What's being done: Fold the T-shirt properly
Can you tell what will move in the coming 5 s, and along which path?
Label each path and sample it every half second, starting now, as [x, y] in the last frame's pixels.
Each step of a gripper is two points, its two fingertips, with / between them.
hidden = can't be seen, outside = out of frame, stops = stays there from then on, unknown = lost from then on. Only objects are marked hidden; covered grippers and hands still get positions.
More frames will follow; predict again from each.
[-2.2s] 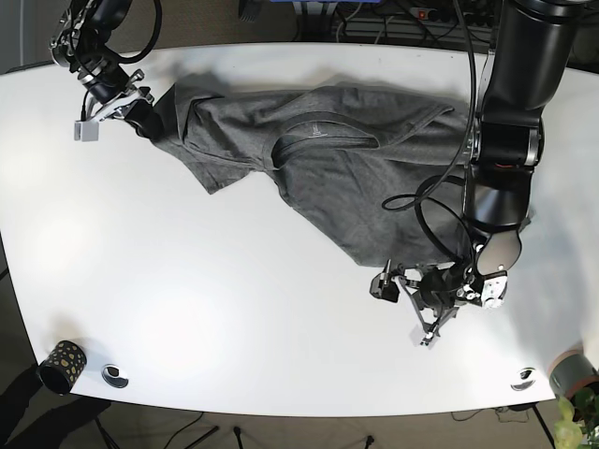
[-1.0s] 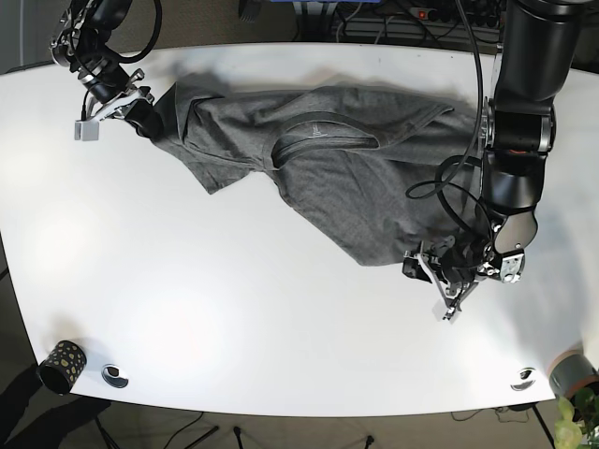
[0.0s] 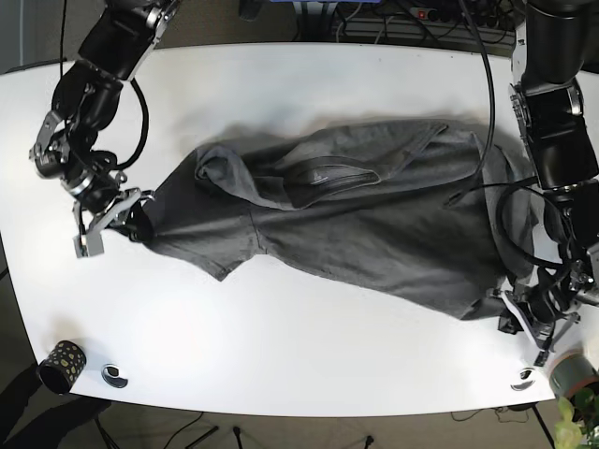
grey T-shirt: [360, 211] [377, 266] [400, 346] [372, 365] [296, 338] [261, 322] [269, 323] [267, 322] [265, 320] [264, 318] [263, 306]
robot's left gripper: [502, 330]/[501, 329] [559, 386]/[558, 386] outside outside outside [585, 329]/[583, 329] [506, 307]/[489, 302] [441, 320]/[421, 313] [409, 338]/[373, 330] [389, 317]/[353, 311] [402, 338]/[365, 332]
robot's right gripper: [145, 236]/[144, 236] [136, 338]/[135, 338] outside outside [76, 410]/[75, 410] [100, 293]/[99, 293] [118, 240]/[118, 240] [121, 240]/[120, 240] [122, 239]/[121, 239] [141, 211]/[140, 211] [160, 191]/[159, 191]

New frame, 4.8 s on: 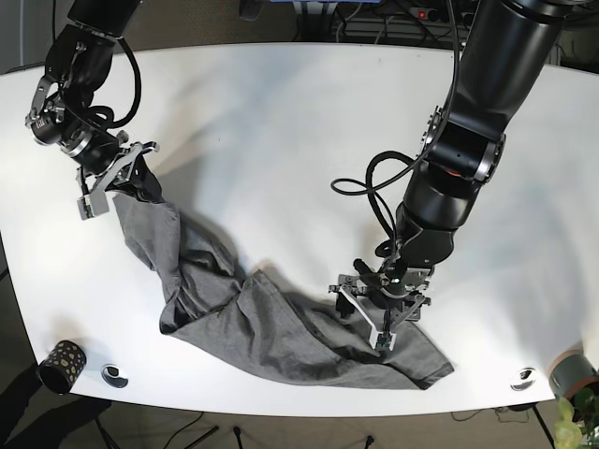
grey T-shirt: [264, 313] [261, 294] [262, 268] [258, 258] [257, 257] [266, 250] [307, 214] [348, 178] [373, 156] stops
robot's left gripper: [384, 327]/[348, 320] [445, 336]/[407, 333] [462, 312]/[424, 305] [477, 306]/[439, 303] [492, 302]/[452, 300] [490, 285]/[450, 282] [536, 286]/[497, 289] [536, 284]/[496, 288] [546, 299]/[512, 311] [570, 280]/[539, 293] [556, 258]/[526, 270]
robot's right gripper: [153, 198]/[152, 198] [170, 135]/[169, 135] [146, 125]/[145, 125] [187, 187]/[141, 203] [229, 262]/[185, 279] [236, 253]/[201, 261] [302, 218]/[288, 229] [339, 141]/[328, 158] [338, 142]/[328, 161] [313, 171]/[299, 187] [252, 207]/[236, 216]

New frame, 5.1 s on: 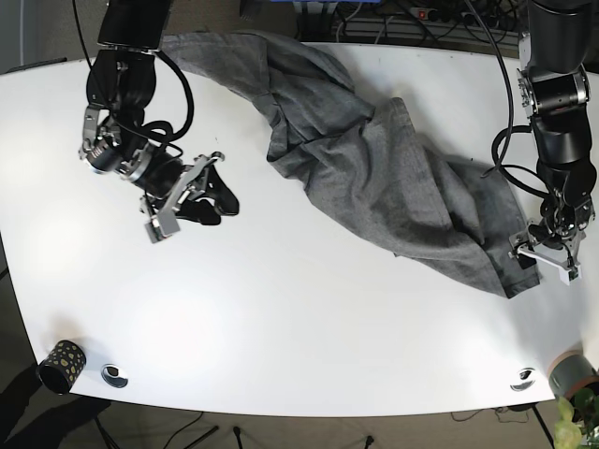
grey T-shirt: [373, 156] [373, 156] [380, 160] [394, 164] [399, 163] [400, 166] [398, 175] [395, 191] [389, 191] stops
robot's left gripper: [556, 256]/[526, 268] [517, 274]/[503, 279] [523, 276]/[521, 277] [559, 265]/[557, 266] [561, 266]/[559, 267] [567, 266]/[565, 267] [566, 262]/[565, 263] [575, 261]/[573, 262] [573, 257]/[572, 258] stops
robot's right gripper: [235, 212]/[219, 220] [188, 178]/[174, 183] [222, 128]/[197, 142] [245, 83]/[221, 105] [230, 58]/[204, 80] [218, 81]/[200, 94] [202, 143]/[199, 145] [183, 174]/[159, 186] [195, 134]/[174, 141] [265, 118]/[242, 138] [296, 108]/[277, 136]

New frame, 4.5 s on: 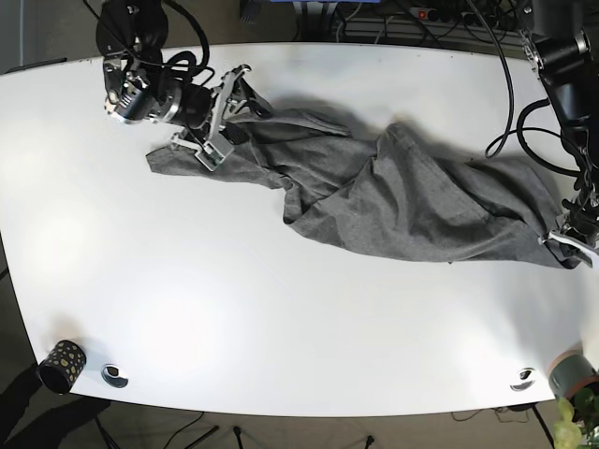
grey T-shirt: [389, 191] [389, 190] [388, 190] [398, 198] [411, 209] [384, 248] [309, 298] [282, 316] [285, 310] stops
robot's left gripper: [573, 257]/[571, 258] [573, 257]/[571, 257] [572, 252]/[570, 252] [572, 252]/[570, 253] [576, 278]/[574, 279] [582, 312]/[580, 312] [597, 387]/[596, 388] [597, 391]/[592, 392] [522, 316]/[485, 320] [490, 257]/[456, 261] [467, 260]/[434, 266]
robot's right gripper: [265, 118]/[242, 138] [296, 108]/[277, 136] [300, 103]/[282, 128] [298, 114]/[296, 117] [261, 160]/[259, 162] [206, 283]/[205, 284] [162, 401]/[161, 402] [142, 439]/[140, 440] [155, 385]/[154, 386] [154, 361]/[153, 362] [157, 352]/[156, 353]

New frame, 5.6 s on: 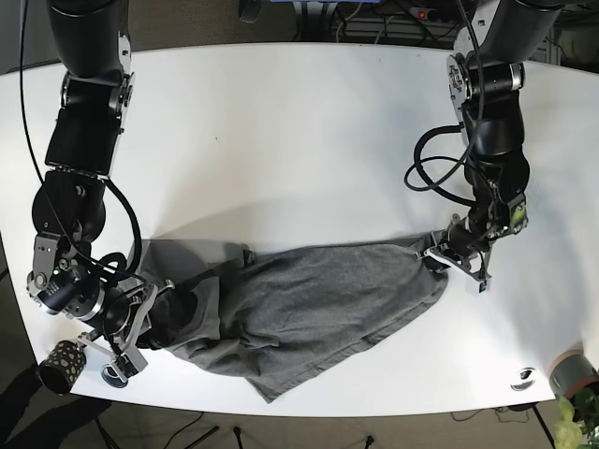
grey T-shirt: [283, 304] [293, 296] [299, 319] [323, 377] [350, 376] [340, 312] [351, 263] [358, 227] [361, 212] [362, 202] [363, 194]
robot's left gripper: [437, 265]/[436, 266] [482, 298]/[481, 298] [546, 349]/[545, 350] outside/[597, 440] outside [590, 319]/[589, 320] [583, 242]/[582, 242] [589, 177]/[588, 177] [597, 152]/[596, 152] outside/[588, 167] outside/[597, 205]
robot's right gripper: [160, 344]/[159, 345] [150, 361]/[148, 362] [138, 400]/[137, 401] outside [106, 438]/[105, 438] [123, 312]/[122, 312] [152, 216]/[151, 216] [167, 160]/[166, 160] [178, 134]/[176, 134] [173, 136]/[138, 135] [168, 162]/[143, 155]

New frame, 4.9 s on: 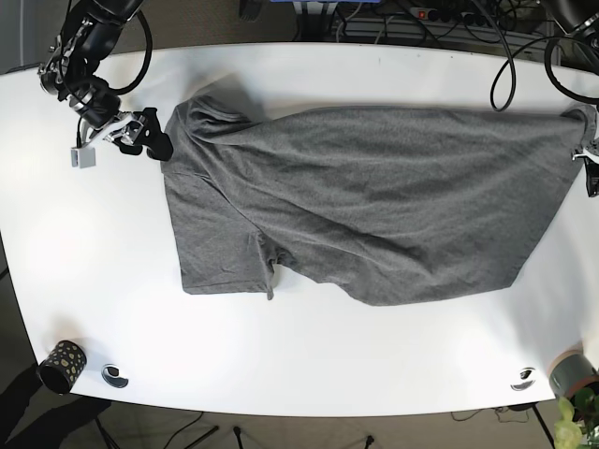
grey T-shirt: [363, 194] [363, 194] [363, 194] [362, 194] [360, 195] [360, 195] [360, 195] [360, 195] [362, 190] [369, 183] [373, 181]
robot's left gripper: outside/[596, 198] outside/[588, 240] [595, 272]/[568, 271] [560, 287]/[535, 288] [539, 291]/[503, 298] [517, 282]/[481, 289] [542, 267]/[507, 271] [525, 258]/[503, 258] [500, 243]/[496, 243] [526, 202]/[519, 199] [544, 220]/[514, 213]
robot's right gripper: [163, 159]/[137, 153] [175, 170]/[161, 162] [189, 171]/[179, 167] [172, 178]/[171, 178] [164, 188]/[163, 188] [170, 192]/[169, 192] stops

